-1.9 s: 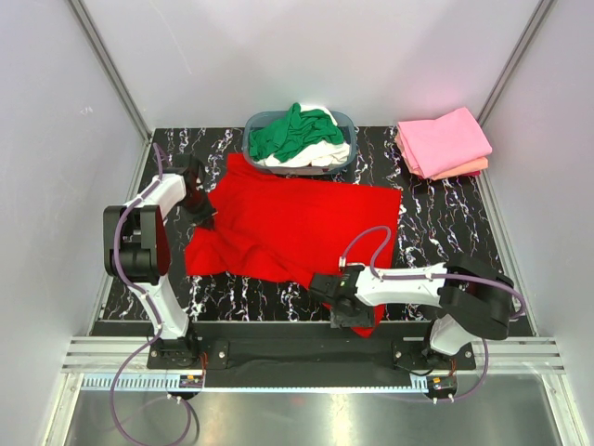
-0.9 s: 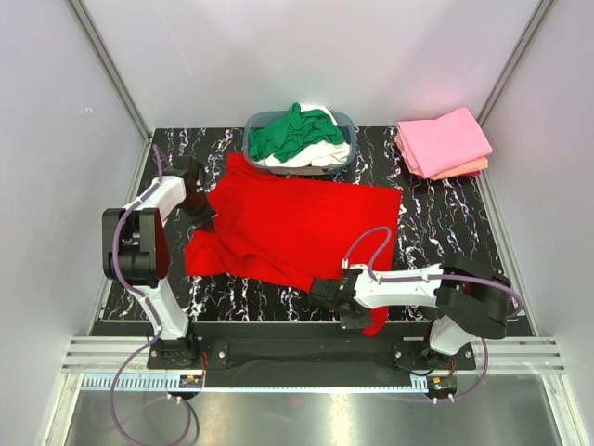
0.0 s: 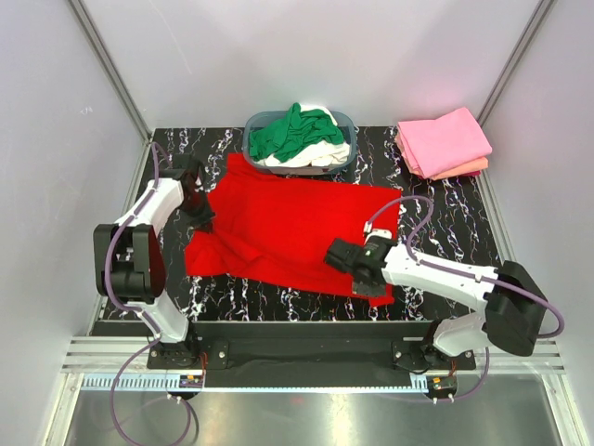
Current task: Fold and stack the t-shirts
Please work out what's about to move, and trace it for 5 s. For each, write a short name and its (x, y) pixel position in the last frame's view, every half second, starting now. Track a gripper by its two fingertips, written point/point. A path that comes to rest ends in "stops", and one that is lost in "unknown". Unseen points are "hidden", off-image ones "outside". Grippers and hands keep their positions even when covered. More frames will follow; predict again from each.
robot's left gripper: (211, 231)/(211, 231) (206, 217)/(206, 217) (201, 209)/(219, 202) (174, 236)/(202, 219) (186, 272)/(208, 251) (196, 258)/(196, 258) (197, 266)/(198, 265) (183, 263)/(198, 247) (201, 258)/(212, 248) (204, 263)/(214, 255) (198, 257)/(207, 249)
robot's right gripper: (370, 292)/(370, 292) (369, 268)/(369, 268) (356, 241)/(385, 244) (370, 247)/(399, 261) (363, 274)/(387, 290) (383, 279)/(383, 279) (403, 268)/(403, 268) (404, 253)/(429, 274) (299, 254)/(323, 258) (244, 270)/(261, 269) (250, 279)/(266, 278)

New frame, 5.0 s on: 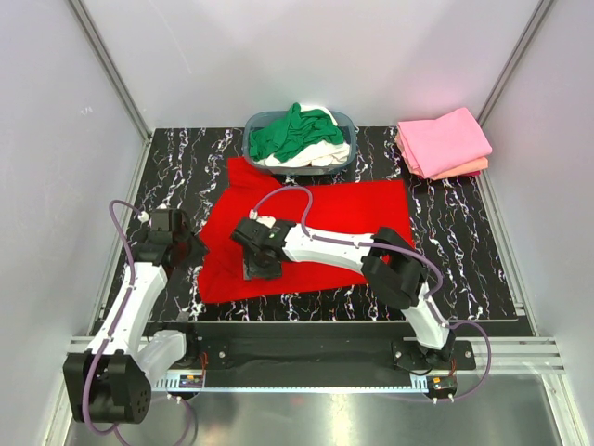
robot's left gripper: (197, 257)/(207, 250) (196, 258)/(206, 250) (196, 258)/(206, 251) (197, 258)/(206, 251) (197, 259)/(206, 252) (199, 258)/(208, 251) (212, 241)/(222, 234) (220, 228)/(228, 221) (224, 228)/(230, 222) (222, 229)/(229, 223) (228, 227)/(228, 227)
robot's right gripper: (250, 279)/(266, 278) (255, 284)/(265, 283) (259, 279)/(259, 279) (263, 246)/(263, 246) (269, 231)/(269, 231) (266, 216)/(279, 220) (281, 208)/(304, 215) (298, 204)/(323, 210) (305, 213)/(331, 218) stops

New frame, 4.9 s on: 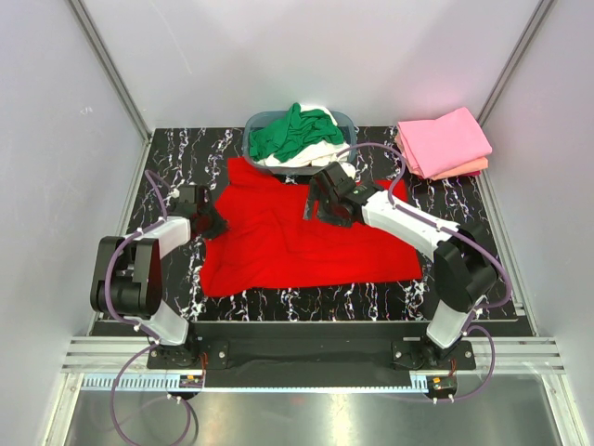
red t-shirt: (303, 233) (303, 233) (303, 233) (303, 233) (303, 233) (303, 233) (304, 239) (303, 251) (299, 266) stops
robot's left gripper: (228, 228)/(228, 228) (228, 195)/(228, 195) (206, 216)/(227, 202) (201, 281)/(222, 264) (205, 295)/(227, 275) (216, 286)/(217, 286) (206, 271)/(206, 271) (194, 291)/(197, 289) (177, 266)/(202, 244) (211, 171)/(230, 159) (230, 172)/(243, 164)
robot's right gripper: (308, 217)/(333, 222) (308, 219)/(333, 223) (317, 219)/(345, 223) (383, 247)/(409, 263) (392, 270)/(413, 289) (407, 275)/(408, 276) (414, 274)/(414, 274) (421, 281)/(426, 290) (423, 243)/(442, 272) (384, 212)/(409, 230) (381, 205)/(408, 219)

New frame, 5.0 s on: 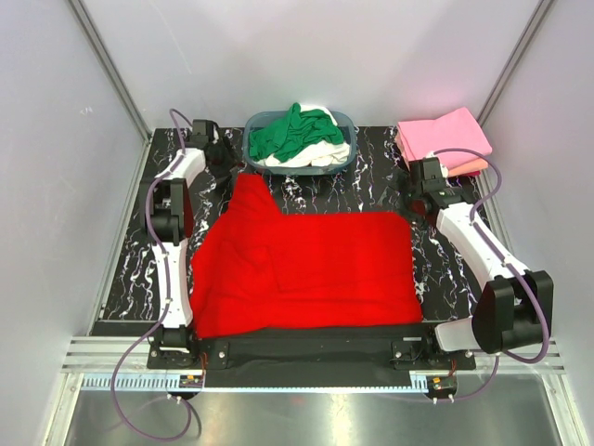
red t-shirt: (299, 268) (299, 268) (299, 268) (299, 268) (299, 268) (299, 267) (298, 266) (301, 245) (304, 243) (304, 245) (308, 251)
robot's left gripper: (231, 173)/(243, 165) (243, 173)/(246, 171) (244, 173)/(244, 173) (240, 177)/(240, 177) (238, 169)/(238, 169) (237, 165)/(237, 165) (233, 156)/(233, 156) (232, 123)/(232, 123) (241, 152)/(241, 152) (228, 160)/(228, 160) (222, 200)/(222, 200)
robot's right gripper: (381, 205)/(408, 219) (386, 206)/(411, 221) (388, 221)/(412, 237) (389, 219)/(413, 234) (389, 212)/(408, 224) (400, 213)/(407, 218) (406, 215)/(406, 215) (408, 194)/(408, 194) (411, 195)/(411, 195) (412, 203)/(412, 203) (413, 208)/(413, 208)

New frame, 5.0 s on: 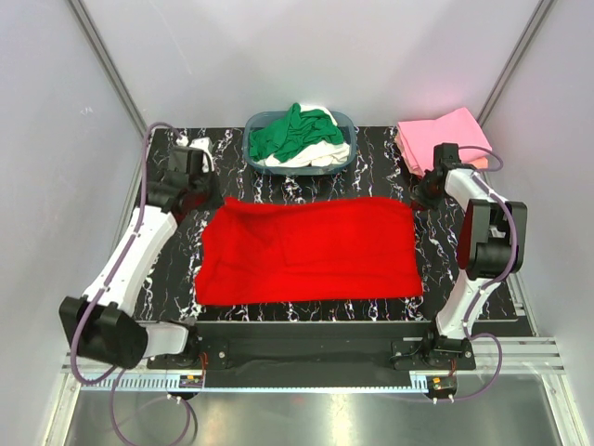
red t-shirt: (308, 251) (309, 257) (308, 259) (309, 260) (309, 260) (309, 259) (299, 256) (276, 251) (255, 247) (255, 244) (240, 220)
robot's left gripper: (222, 200)/(222, 200) (219, 224)/(219, 224) (214, 242)/(214, 242) (206, 259)/(217, 257) (206, 265)/(230, 258) (232, 259)/(248, 252) (230, 236)/(245, 228) (208, 176)/(223, 169) (192, 187)/(218, 176) (209, 207)/(231, 197) (195, 186)/(215, 177)
robot's right gripper: (413, 208)/(413, 208) (415, 215)/(415, 215) (417, 223)/(417, 223) (412, 219)/(435, 235) (420, 206)/(440, 222) (368, 221)/(379, 227) (349, 242)/(360, 247) (264, 273)/(286, 276) (295, 261)/(319, 260) (309, 275)/(334, 273) (303, 261)/(329, 258)

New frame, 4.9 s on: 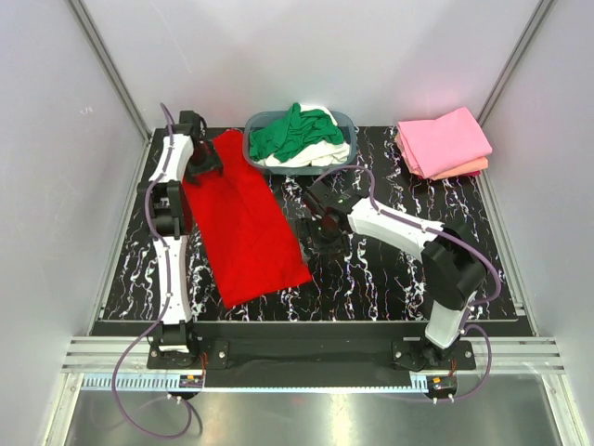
robot's left gripper: (198, 185)/(218, 176) (179, 162)/(200, 152) (207, 155)/(223, 149) (207, 159)/(221, 154) (211, 168)/(221, 164) (216, 167)/(216, 167) (209, 170)/(209, 170) (188, 204)/(196, 198) (170, 201)/(187, 186) (186, 173)/(202, 161) (190, 164)/(204, 151)
robot's right gripper: (305, 263)/(330, 259) (291, 257)/(316, 255) (295, 275)/(318, 274) (294, 273)/(317, 272) (295, 274)/(318, 272) (296, 274)/(318, 272) (297, 275)/(319, 273) (299, 277)/(322, 276) (292, 266)/(315, 262) (281, 254)/(302, 250) (277, 265)/(297, 267)

